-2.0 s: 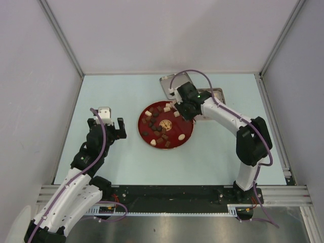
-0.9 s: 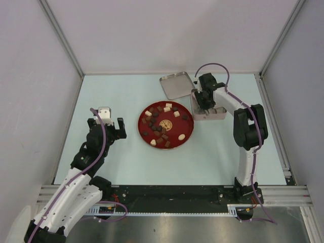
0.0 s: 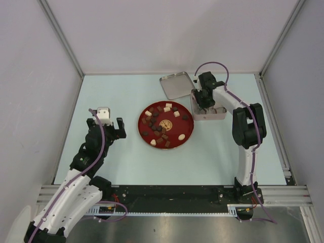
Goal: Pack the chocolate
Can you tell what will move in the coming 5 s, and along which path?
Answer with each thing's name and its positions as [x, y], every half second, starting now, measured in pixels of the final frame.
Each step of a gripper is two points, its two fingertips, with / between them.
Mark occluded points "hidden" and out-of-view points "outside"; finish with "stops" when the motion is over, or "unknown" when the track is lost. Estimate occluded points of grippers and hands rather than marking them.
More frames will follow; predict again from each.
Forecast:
pink-tipped tongs: [201, 105] [188, 109] [180, 117] [182, 121] [183, 121] [196, 113] [216, 105] [221, 106] [220, 107] [208, 107] [195, 114]
robot's right gripper: [200, 109]/[206, 107] [194, 106]/[199, 104] [182, 123]/[187, 120] [183, 127]/[188, 124] [184, 126]/[187, 124] [193, 115]/[196, 114] [220, 110]/[223, 110] [219, 113]/[222, 113] [218, 113]/[223, 114] [212, 110]/[218, 109] [189, 118]/[193, 116]

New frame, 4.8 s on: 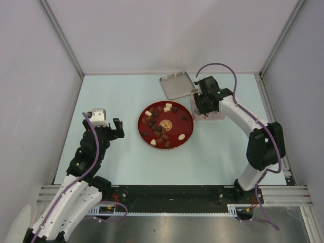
pink-tipped tongs: [201, 107] [186, 122] [170, 136] [172, 138] [179, 132] [201, 116] [211, 108] [209, 109] [209, 108] [194, 113] [179, 130]
brown rectangular chocolate: [164, 131] hidden hidden hidden hidden hidden hidden hidden [205, 105] hidden [205, 105]
robot's right gripper: [199, 112]/[205, 111] [178, 128]/[183, 126] [171, 141]/[176, 139] [174, 143]/[178, 141] [181, 136]/[184, 135] [204, 116]/[208, 115] [211, 113]/[214, 113] [209, 114]/[212, 115] [208, 114]/[213, 114] [196, 115]/[202, 113] [182, 137]/[186, 133]

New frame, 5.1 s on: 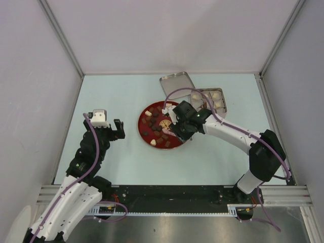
pink-tipped tongs: [176, 135] [176, 140] [176, 141] [180, 135] [204, 110] [204, 110] [203, 111] [199, 112] [195, 113] [188, 117] [175, 131]
brown rectangular chocolate: [165, 137] [165, 137] [165, 137] hidden [196, 101] [199, 101] [197, 105] hidden hidden hidden [195, 107]
robot's right gripper: [180, 140]/[184, 136] [179, 146]/[182, 141] [180, 146]/[183, 143] [184, 138]/[186, 136] [205, 117]/[208, 116] [205, 116]/[208, 116] [203, 117]/[206, 117] [202, 116]/[205, 116] [201, 116]/[206, 115] [190, 123]/[195, 121] [177, 137]/[182, 133]

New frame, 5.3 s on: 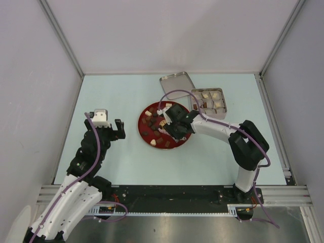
pink-tipped tongs: [172, 135] [169, 133] [170, 131] [182, 121] [210, 113] [221, 113] [221, 116] [220, 120] [221, 123] stops
dark round chocolate: [159, 128] [159, 127] [161, 124] [174, 113] hidden hidden hidden hidden hidden [220, 112] [220, 112]
robot's right gripper: [175, 139]/[180, 135] [171, 138]/[175, 134] [174, 137]/[177, 134] [182, 127]/[186, 124] [214, 117]/[218, 117] [221, 120]/[225, 120] [221, 122]/[226, 122] [221, 123]/[228, 123] [219, 116]/[227, 116] [218, 131]/[231, 133] [217, 125]/[229, 128]

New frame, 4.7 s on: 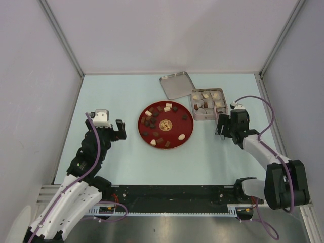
pink-tipped tongs: [219, 123] [219, 123] [218, 123] [220, 121] [210, 123] [189, 131] [182, 135] [177, 134] [175, 129] [174, 129] [173, 131]
robot's left gripper: [105, 123]/[124, 123] [105, 123]/[124, 123] [105, 123]/[124, 123] [106, 123]/[125, 123] [123, 122]/[140, 124] [161, 119]/[173, 121] [171, 117]/[185, 115] [173, 118]/[178, 117] [169, 119]/[172, 116] [167, 122]/[169, 118] [166, 123]/[169, 119]
robot's right gripper: [217, 129]/[230, 131] [216, 126]/[228, 129] [214, 129]/[223, 132] [219, 128]/[221, 129] [205, 127]/[207, 127] [186, 141]/[187, 140] [180, 142]/[181, 142] [174, 140]/[176, 139] [172, 138]/[178, 135] [169, 137]/[176, 132] [170, 137]/[174, 135]

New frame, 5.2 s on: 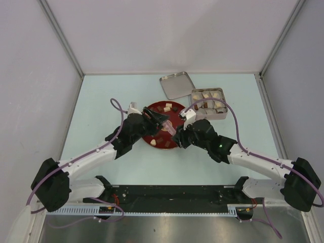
pink-tipped tongs: [173, 132] [173, 131] [171, 135] [168, 136] [166, 138] [165, 140] [166, 139] [168, 137] [184, 125] [209, 113] [212, 112]
brown oval chocolate: [156, 134] [156, 134] [156, 134] [156, 134] [156, 134] hidden hidden hidden [168, 124] hidden hidden
robot's left gripper: [163, 124]/[168, 116] [139, 121]/[151, 113] [112, 117]/[130, 115] [104, 121]/[123, 120] stops
robot's right gripper: [172, 138]/[175, 135] [174, 137]/[177, 135] [174, 140]/[176, 138] [170, 140]/[173, 136] [168, 141]/[171, 136] [168, 142]/[171, 137] [170, 140]/[172, 136] [172, 138]/[174, 134] [189, 125]/[191, 122] [212, 117]/[215, 115] [216, 117]/[219, 115]

